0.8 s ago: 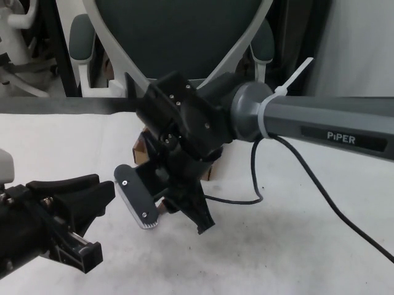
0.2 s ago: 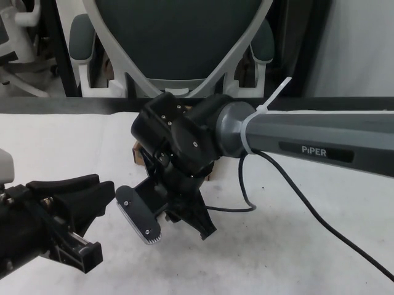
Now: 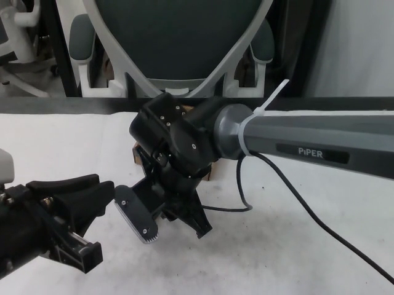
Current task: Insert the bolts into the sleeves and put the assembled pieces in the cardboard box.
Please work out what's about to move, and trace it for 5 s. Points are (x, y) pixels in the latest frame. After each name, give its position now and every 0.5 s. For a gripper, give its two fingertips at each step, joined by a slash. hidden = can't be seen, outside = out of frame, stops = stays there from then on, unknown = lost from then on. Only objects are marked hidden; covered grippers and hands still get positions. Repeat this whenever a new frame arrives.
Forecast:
copper-colored bolt: (166, 210) (159, 216) (158, 215) (164, 198) (174, 179) (193, 138) (220, 213) (214, 229) (209, 241) (208, 242) (207, 245)
black sleeve: hidden hidden hidden hidden hidden (147, 270) (160, 265) (175, 270) (187, 274) (189, 273) (191, 276)
robot's left gripper: (93, 182)/(106, 188) (93, 181)/(106, 188) (93, 181)/(106, 187) (92, 194)/(104, 203) (116, 216)/(126, 233) (153, 257)/(159, 279) (163, 252)/(170, 273) (181, 246)/(187, 269) (192, 255)/(198, 279) (194, 253)/(200, 277) (197, 259)/(201, 283)
robot's right gripper: (168, 213)/(156, 198) (162, 218)/(150, 203) (156, 217)/(152, 212) (156, 188)/(155, 181) (178, 187)/(180, 179) (191, 142)/(199, 134) (216, 216)/(224, 207) (208, 239)/(215, 229) (204, 246)/(211, 235) stops

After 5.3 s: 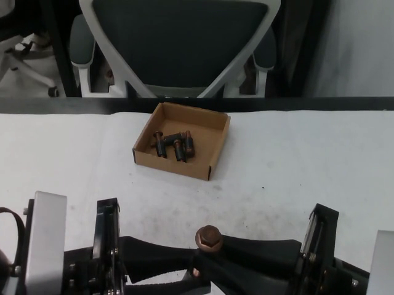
copper-colored bolt: (205, 248) (207, 250) (206, 229) (201, 174) (196, 118) (204, 117) (199, 147) (200, 151) (203, 151) stops
black sleeve: (193, 277) (198, 269) (200, 240) (198, 179) (196, 119) (205, 116) (200, 145) (202, 149) (204, 149) stops
robot's left gripper: (198, 259)/(202, 284) (201, 254)/(207, 279) (197, 193)/(207, 212) (192, 132)/(203, 144) (194, 114)/(205, 119) (210, 111)/(220, 114) (204, 136)/(213, 139) (206, 140)/(217, 144) (206, 132)/(215, 136) (203, 106)/(204, 106) (133, 143)/(134, 143)
robot's right gripper: (202, 251)/(208, 240) (202, 259)/(208, 248) (193, 287)/(220, 245) outside outside outside outside outside outside outside (341, 242)/(341, 242)

